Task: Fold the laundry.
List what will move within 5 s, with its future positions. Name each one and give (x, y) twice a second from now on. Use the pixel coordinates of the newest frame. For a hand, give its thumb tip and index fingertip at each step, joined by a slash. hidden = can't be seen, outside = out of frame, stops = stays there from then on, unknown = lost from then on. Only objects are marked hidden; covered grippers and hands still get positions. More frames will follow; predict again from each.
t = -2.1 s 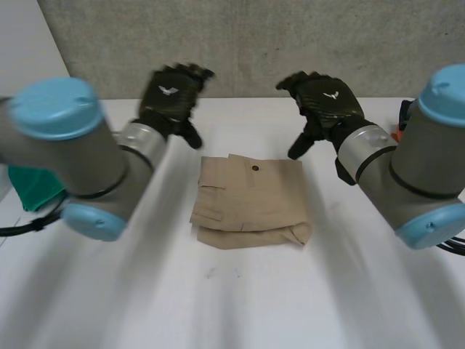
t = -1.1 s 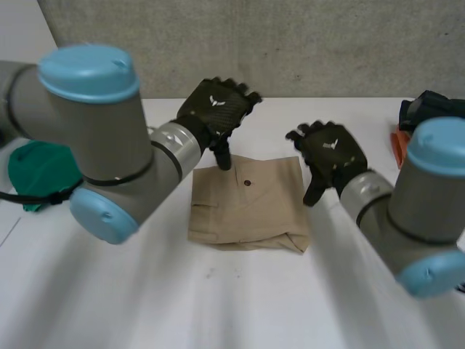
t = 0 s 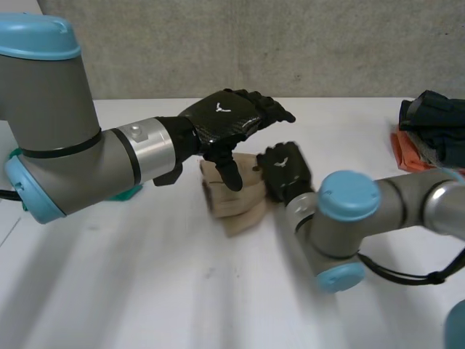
tan shorts: (247, 189) (341, 115) (360, 153) (360, 153) (360, 153) (355, 154) (331, 161) (326, 158) (321, 158) (318, 160) (309, 162)
left robot hand: (237, 188)/(294, 120) (230, 172)/(285, 98) (235, 172)/(289, 96) (226, 184)/(274, 109) (219, 193)/(262, 120) (214, 198)/(254, 125) (141, 121)/(160, 29) (150, 143)/(168, 56) (141, 143)/(154, 54) (130, 141)/(141, 51) (158, 170)/(175, 88)
right robot hand: (270, 195)/(258, 161) (385, 64)/(378, 42) (450, 68)/(461, 29) (423, 123)/(405, 82) (399, 167)/(361, 120) (331, 153)/(323, 124) outside outside (321, 122)/(312, 86) (315, 141)/(312, 79) (319, 151)/(319, 116)

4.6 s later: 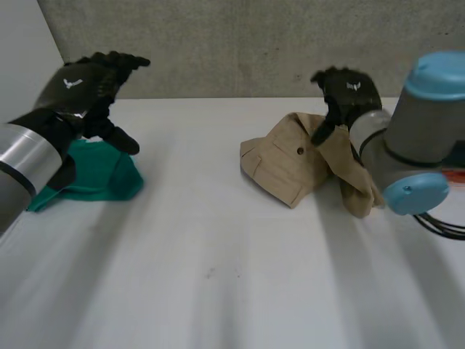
tan shorts: (318, 160) (307, 163) (314, 62) (250, 220) (251, 200) (161, 127) (258, 190) (263, 220) (248, 153) (233, 86) (222, 56)
left robot hand: (136, 151)/(149, 63) (163, 174)/(182, 94) (126, 135)/(134, 44) (138, 153)/(145, 68) (190, 199)/(208, 149) (109, 49)/(106, 28) (331, 200)/(363, 158) (201, 121)/(222, 45) outside outside outside
right robot hand: (315, 141)/(312, 79) (320, 153)/(320, 125) (367, 15)/(360, 0) (274, 229)/(245, 168) (340, 204)/(317, 131) (342, 200)/(320, 128) (394, 179)/(387, 113) (368, 166)/(349, 97) outside outside outside

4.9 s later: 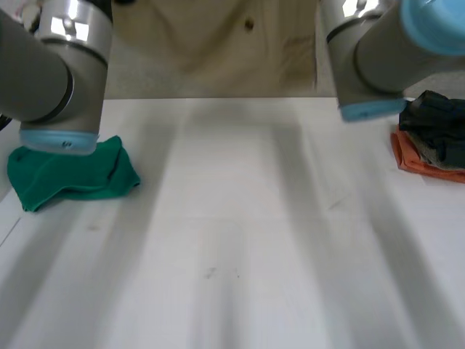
tan shorts: (222, 33) (222, 148) (233, 185) (238, 190) (235, 192) (233, 191) (228, 184) (225, 177) (246, 220) (243, 35) (236, 155)
left robot hand: outside (190, 226)/(206, 188) (156, 224)/(176, 165) (163, 235)/(186, 181) (159, 250)/(182, 208) (153, 230)/(170, 197) (147, 200)/(155, 177) (134, 205)/(142, 185) (153, 218)/(167, 190) (131, 22)/(132, 4) (144, 222)/(159, 190)
right robot hand: outside (304, 211)/(288, 179) (320, 234)/(303, 197) (323, 242)/(307, 204) (324, 241)/(308, 204) (334, 249)/(310, 195) (318, 253)/(302, 199) (320, 193)/(307, 160) (336, 206)/(315, 177) (338, 6)/(336, 0) (328, 175)/(312, 149)

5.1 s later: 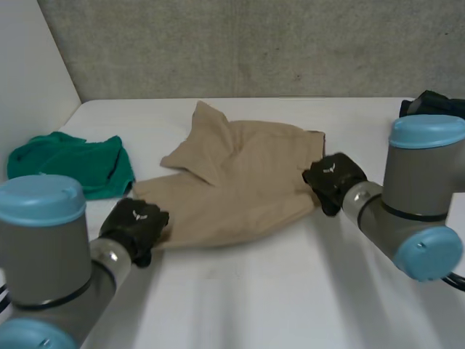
tan shorts: (234, 180) (256, 258) (280, 214) (277, 199) (275, 198) (274, 198) (279, 202) (258, 206) (244, 214) stops
left robot hand: (147, 262)/(164, 227) (164, 348)/(176, 327) (211, 164)/(222, 135) (215, 148)/(228, 111) (206, 148)/(223, 92) (201, 171)/(221, 111) (191, 182)/(211, 116) (161, 161)/(176, 87) (157, 158)/(171, 86) (214, 210)/(231, 152) (212, 175)/(237, 111)
right robot hand: (326, 209)/(307, 179) (372, 334)/(330, 298) (365, 227)/(347, 195) (358, 186)/(345, 146) (359, 184)/(349, 135) (359, 215)/(351, 180) (354, 235)/(339, 204) (248, 216)/(218, 177) (247, 196)/(226, 130) (288, 213)/(274, 159) (298, 193)/(284, 128)

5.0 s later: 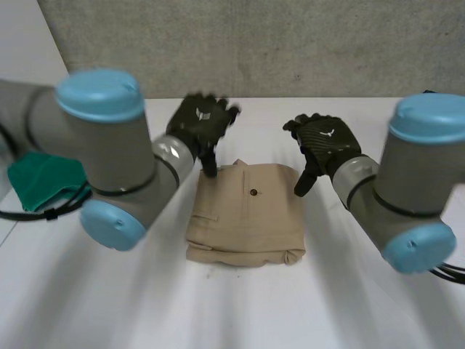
tan shorts: (246, 214) (245, 213) (243, 208) (249, 190) (263, 169) (353, 51) (454, 85) (447, 120) (447, 115) stops
left robot hand: (211, 174)/(237, 110) (242, 182)/(305, 110) (239, 190)/(301, 120) (235, 191)/(294, 122) (234, 189)/(293, 120) (217, 176)/(275, 100) (223, 195)/(283, 120) (229, 207)/(287, 133) (220, 193)/(277, 113) (137, 128)/(161, 49) (76, 174)/(99, 134)
right robot hand: (299, 193)/(285, 127) (257, 271)/(235, 205) (248, 236)/(232, 191) (261, 216)/(247, 167) (275, 184)/(262, 147) (381, 62)/(374, 17) (462, 73)/(456, 44) outside outside outside (305, 240)/(272, 185)

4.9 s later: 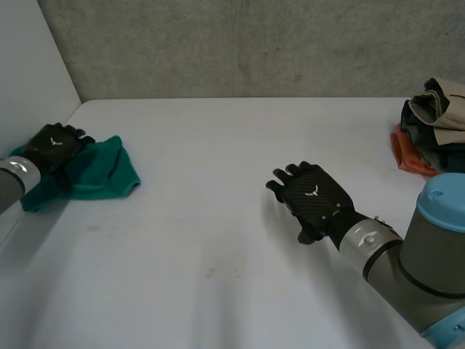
green towel: (74, 170) (94, 163) (209, 198) (254, 212) (254, 212) (256, 210) (258, 195) (260, 163) (262, 131) (211, 196) (205, 196)
left robot hand: (65, 185)/(93, 141) (108, 137)/(116, 113) (193, 162)/(212, 105) (207, 233)/(229, 174) (201, 267)/(220, 221) (209, 248)/(227, 209) (198, 209)/(214, 174) (164, 148)/(177, 113) (129, 86)/(139, 52) (97, 149)/(100, 122) (94, 145)/(97, 119)
right robot hand: (302, 240)/(268, 185) (315, 242)/(286, 185) (358, 213)/(341, 153) (356, 228)/(337, 169) (343, 246)/(320, 188) (343, 248)/(320, 189) (347, 229)/(327, 174) (358, 179)/(344, 132) (369, 129)/(361, 91) (309, 188)/(280, 127) (304, 227)/(294, 179)

